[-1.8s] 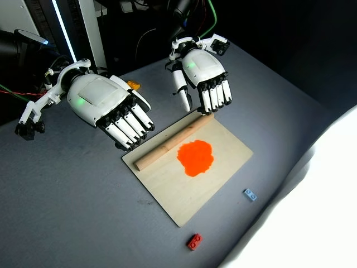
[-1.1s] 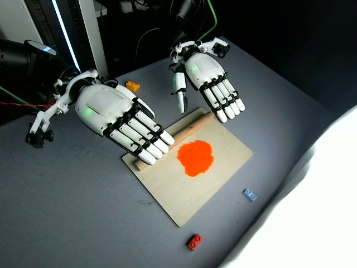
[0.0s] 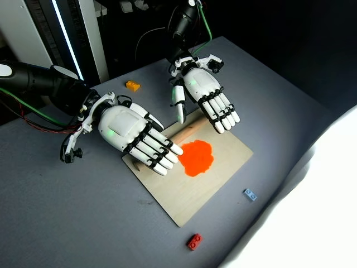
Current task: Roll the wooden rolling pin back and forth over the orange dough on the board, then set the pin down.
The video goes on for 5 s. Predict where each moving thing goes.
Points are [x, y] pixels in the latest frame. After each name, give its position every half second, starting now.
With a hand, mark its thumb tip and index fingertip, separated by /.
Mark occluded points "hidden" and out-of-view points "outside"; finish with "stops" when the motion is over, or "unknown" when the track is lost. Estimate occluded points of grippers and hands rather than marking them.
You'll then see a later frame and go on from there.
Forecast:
wooden rolling pin: [175, 141] [175, 141] [175, 142] [177, 144] [179, 146] [182, 148] [184, 150] [188, 154] [191, 156] [193, 158] [197, 161]
left robot hand: [163, 129]/[182, 153] [166, 133]/[185, 156] [167, 135]/[187, 158] [169, 137]/[189, 160] [172, 140]/[191, 163] [175, 142]/[195, 166] [178, 145]/[198, 170] [181, 148]/[201, 174] [184, 152]/[204, 179] [186, 154]/[207, 182] [189, 156]/[210, 184]
right robot hand: [182, 123]/[222, 132] [181, 128]/[216, 138] [178, 131]/[211, 142] [181, 133]/[214, 145] [182, 135]/[215, 147] [184, 137]/[217, 149] [185, 139]/[219, 151] [187, 141]/[221, 153] [191, 144]/[224, 157] [195, 147]/[229, 160] [199, 151]/[234, 163]

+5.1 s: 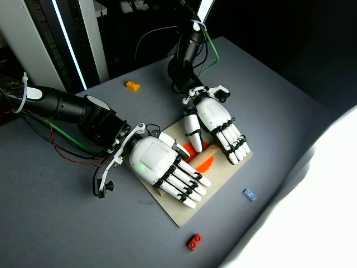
wooden rolling pin: [197, 162] [199, 164] [201, 166] [203, 168] [205, 170] [206, 172] [207, 173] [207, 173] [205, 172] stops
left robot hand: [190, 156]/[210, 185] [192, 159]/[213, 189] [194, 161]/[216, 191] [197, 164]/[218, 195] [199, 167]/[220, 198] [200, 169]/[220, 201] [200, 169]/[221, 201] [199, 168]/[220, 200] [197, 165]/[218, 196] [195, 163]/[214, 194] [193, 160]/[210, 190]
right robot hand: [200, 152]/[235, 164] [200, 154]/[235, 166] [200, 157]/[237, 169] [203, 160]/[240, 172] [205, 162]/[243, 174] [207, 164]/[245, 176] [208, 165]/[245, 178] [208, 165]/[245, 178] [206, 164]/[243, 176] [202, 161]/[237, 175] [199, 156]/[230, 170]

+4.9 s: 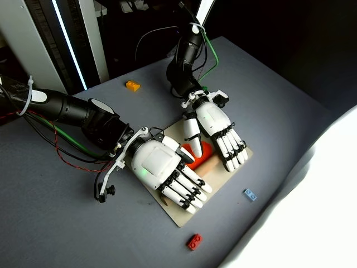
wooden rolling pin: [202, 171] [200, 170] [197, 167] [194, 165] [191, 163] [188, 160] [184, 157] [180, 154] [177, 152] [173, 149] [171, 147]
left robot hand: [194, 161]/[211, 191] [190, 158]/[206, 188] [187, 159]/[203, 189] [184, 157]/[198, 187] [181, 155]/[195, 185] [179, 152]/[193, 182] [176, 149]/[190, 178] [173, 147]/[187, 176] [170, 146]/[184, 174] [166, 143]/[180, 171] [164, 142]/[179, 169]
right robot hand: [199, 157]/[231, 171] [196, 154]/[227, 168] [193, 149]/[223, 163] [191, 145]/[222, 159] [190, 142]/[220, 155] [188, 138]/[217, 151] [184, 134]/[213, 147] [180, 131]/[210, 144] [177, 128]/[206, 141] [173, 124]/[201, 137] [171, 121]/[199, 135]

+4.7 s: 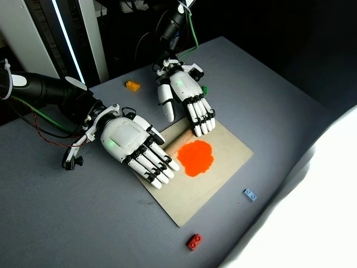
left robot hand: [165, 142]/[179, 169] [164, 142]/[178, 169] [163, 142]/[177, 168] [162, 141]/[177, 168] [162, 141]/[177, 168] [162, 142]/[177, 169] [165, 142]/[179, 170] [168, 140]/[184, 168] [172, 136]/[189, 167] [176, 138]/[192, 174] [178, 139]/[185, 170]
right robot hand: [171, 122]/[199, 136] [171, 121]/[198, 135] [170, 120]/[197, 134] [170, 119]/[197, 134] [171, 120]/[198, 135] [171, 122]/[198, 138] [171, 123]/[199, 140] [171, 120]/[199, 140] [172, 113]/[196, 138] [151, 97]/[168, 125] [137, 89]/[150, 111]

